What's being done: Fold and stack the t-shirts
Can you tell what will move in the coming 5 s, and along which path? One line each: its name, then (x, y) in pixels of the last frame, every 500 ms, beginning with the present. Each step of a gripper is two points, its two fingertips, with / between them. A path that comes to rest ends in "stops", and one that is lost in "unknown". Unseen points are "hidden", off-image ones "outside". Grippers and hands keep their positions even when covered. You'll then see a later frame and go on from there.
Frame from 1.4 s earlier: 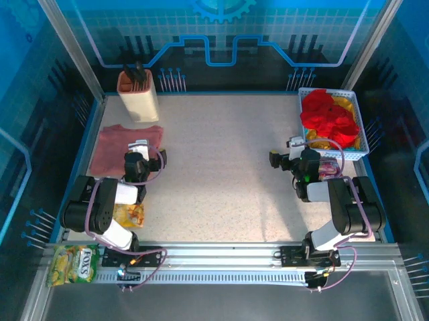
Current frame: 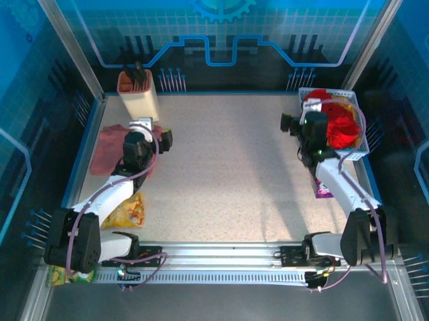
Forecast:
red t-shirt: (328, 119) (328, 119) (328, 119) (327, 115) (316, 118) (294, 125) (274, 134) (277, 137) (279, 140) (271, 146) (249, 154)
robot's left gripper: (144, 131)/(166, 131) (150, 152)/(172, 148) (151, 169)/(169, 164) (151, 171)/(169, 166) (155, 172)/(173, 167) (155, 162)/(173, 155) (150, 166)/(168, 160) (181, 185)/(198, 182) (206, 173)/(217, 167) (210, 156)/(210, 156) (184, 145)/(185, 145)
robot's right gripper: (289, 115)/(315, 117) (306, 113)/(325, 122) (310, 124)/(321, 130) (320, 119)/(320, 119) (307, 110)/(307, 110) (254, 96)/(254, 96) (208, 139)/(230, 129) (232, 147)/(255, 144) (255, 156)/(279, 158) (276, 156)/(299, 162) (275, 157)/(294, 167)

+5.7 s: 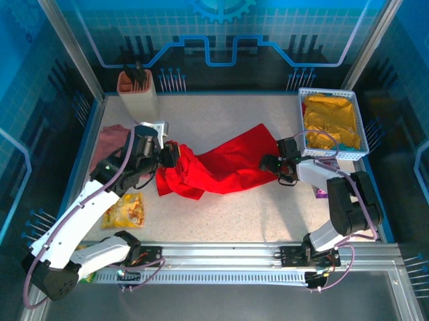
robot's left gripper: (176, 149)/(177, 149) (174, 148)/(175, 148) (175, 133)/(176, 133) (171, 138)/(183, 133) (185, 191)/(195, 187) (192, 196)/(196, 194) (192, 184)/(193, 184) (178, 178)/(178, 178) (164, 183)/(165, 183) (164, 167)/(165, 166) (165, 165)/(165, 165)
robot's right gripper: (264, 165)/(282, 173) (274, 165)/(274, 165) (293, 156)/(293, 156) (284, 154)/(284, 154) (281, 152)/(281, 152) (282, 154)/(282, 154) (282, 154)/(282, 154) (274, 133)/(274, 133) (273, 138)/(273, 138) (268, 159)/(269, 160) (249, 137)/(266, 143)

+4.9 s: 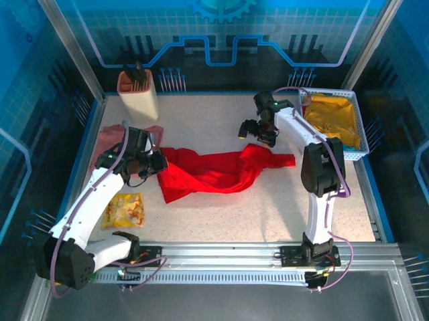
red t-shirt: (216, 171) (216, 171) (215, 170) (215, 169) (212, 134) (223, 128) (223, 168) (221, 175) stops
robot's left gripper: (165, 165)/(165, 165) (165, 165)/(166, 165) (165, 166)/(165, 165) (166, 163)/(167, 162) (175, 85)/(176, 85) (171, 99)/(171, 99) (158, 182)/(159, 182) (152, 204)/(162, 197) (166, 140)/(177, 134) (183, 134)/(196, 128) (192, 134)/(193, 134)
robot's right gripper: (243, 138)/(262, 144) (269, 154)/(278, 160) (263, 152)/(270, 157) (268, 150)/(268, 150) (277, 86)/(277, 86) (291, 118)/(291, 118) (293, 190)/(301, 195) (289, 185)/(303, 192) (277, 152)/(298, 161) (271, 149)/(288, 155) (280, 152)/(281, 152)

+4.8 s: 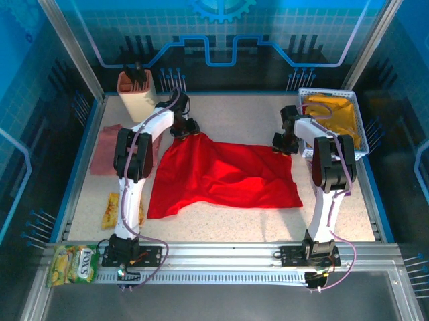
red t-shirt: (221, 175) (220, 174) (221, 163) (223, 173) (225, 183) (225, 184) stops
robot's left gripper: (188, 138)/(197, 135) (188, 129)/(188, 129) (166, 124)/(166, 124) (157, 154)/(157, 153) (159, 173)/(160, 173) (161, 199)/(169, 193) (164, 171)/(170, 167) (164, 187)/(171, 182) (181, 202)/(187, 199) (179, 161)/(191, 158) (196, 177)/(196, 177)
robot's right gripper: (276, 152)/(281, 154) (284, 140)/(284, 140) (303, 144)/(303, 144) (298, 146)/(298, 146) (285, 156)/(285, 156) (287, 158)/(287, 158) (299, 163)/(299, 163) stops

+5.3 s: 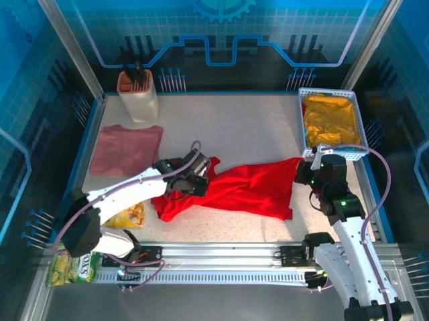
red t-shirt: (226, 189) (223, 192) (223, 192) (223, 192) (223, 192) (223, 192) (222, 190) (222, 178) (224, 154) (225, 148) (227, 146)
robot's left gripper: (202, 189)/(203, 189) (189, 202)/(204, 204) (174, 158)/(186, 155) (175, 163)/(183, 160) (169, 164)/(181, 161) (176, 165)/(180, 164) (175, 146)/(176, 146) (169, 128)/(170, 128) (170, 72)/(170, 72) (180, 63)/(181, 63) (172, 75)/(193, 75)
robot's right gripper: (302, 163)/(302, 163) (301, 163)/(301, 163) (302, 163)/(302, 163) (302, 163)/(302, 163) (301, 163)/(301, 163) (301, 164)/(301, 164) (301, 162)/(301, 162) (305, 145)/(305, 145) (297, 116)/(297, 116) (291, 99)/(291, 99) (279, 93)/(298, 101)

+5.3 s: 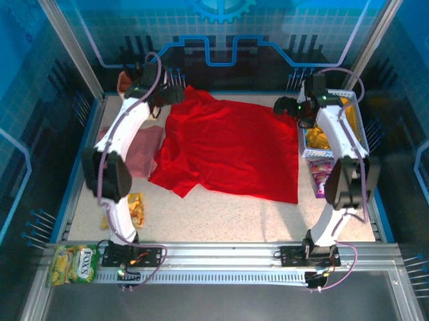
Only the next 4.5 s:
red t-shirt: (227, 145) (227, 145) (227, 145) (227, 146) (228, 149) (227, 151) (226, 153) (225, 156) stops
robot's left gripper: (158, 98)/(178, 95) (157, 180)/(171, 175) (167, 193)/(179, 188) (169, 192)/(174, 190) (182, 194)/(182, 194) (183, 220)/(183, 220) (165, 217)/(184, 210) (147, 231)/(161, 224) (151, 229)/(164, 222) (154, 227)/(164, 222)
robot's right gripper: (277, 111)/(298, 119) (279, 166)/(301, 175) (281, 185)/(301, 195) (284, 184)/(302, 194) (287, 183)/(305, 192) (289, 181)/(306, 191) (297, 186)/(314, 197) (298, 191)/(314, 202) stops

